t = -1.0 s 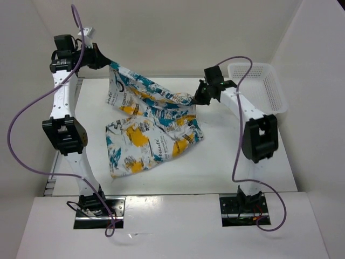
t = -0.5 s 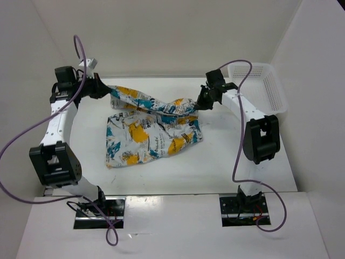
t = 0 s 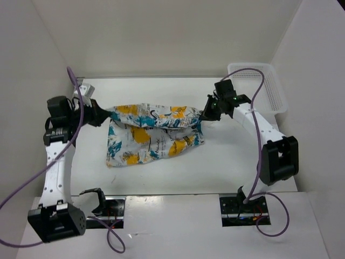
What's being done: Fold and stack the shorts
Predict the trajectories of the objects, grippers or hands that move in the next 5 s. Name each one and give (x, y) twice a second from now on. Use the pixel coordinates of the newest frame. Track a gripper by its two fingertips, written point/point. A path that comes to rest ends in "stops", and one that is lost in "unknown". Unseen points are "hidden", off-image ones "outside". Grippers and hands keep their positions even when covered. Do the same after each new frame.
teal, yellow and white printed shorts: (151, 133) (154, 138) (154, 138) (154, 138) (154, 138) (154, 138) (153, 138) (152, 137) (158, 134) (167, 128) (167, 123)
robot's left gripper: (111, 112)/(111, 112) (102, 150)/(117, 151) (116, 141)/(118, 141) (122, 142)/(122, 142) (115, 130)/(116, 130) (121, 125)/(122, 125) (129, 137)/(130, 137) (124, 137)/(124, 137) (114, 138)/(114, 138) (128, 136)/(128, 136) (135, 137)/(135, 137)
robot's right gripper: (200, 118)/(200, 118) (201, 141)/(213, 147) (204, 134)/(204, 134) (197, 145)/(197, 145) (197, 142)/(201, 143) (198, 126)/(211, 130) (196, 135)/(206, 139) (198, 137)/(200, 137) (206, 132)/(206, 132) (215, 121)/(215, 121) (196, 99)/(196, 99)

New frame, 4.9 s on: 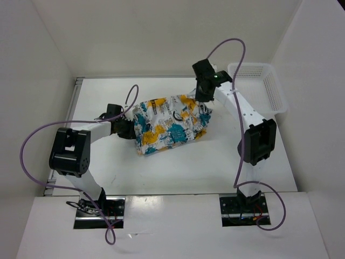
teal, yellow and white printed shorts: (169, 122) (160, 124) (156, 125) (155, 127) (155, 125) (155, 125) (154, 124) (145, 121) (145, 121) (145, 121) (156, 119)
robot's left gripper: (135, 137)/(135, 137) (136, 137)/(136, 137) (136, 138)/(136, 138) (134, 137)/(134, 137) (127, 126)/(134, 128) (133, 123)/(145, 127) (140, 125)/(141, 125) (131, 115)/(136, 116) (120, 106)/(123, 106) (139, 121)/(139, 121) (151, 121)/(151, 121)
robot's right gripper: (201, 101)/(201, 101) (166, 104)/(166, 104) (155, 104)/(155, 104) (141, 109)/(151, 108) (175, 98)/(175, 98) (201, 113)/(204, 114) (198, 115)/(202, 116) (198, 117)/(202, 117) (200, 121)/(205, 122) (198, 121)/(203, 122) (202, 122)/(207, 123)

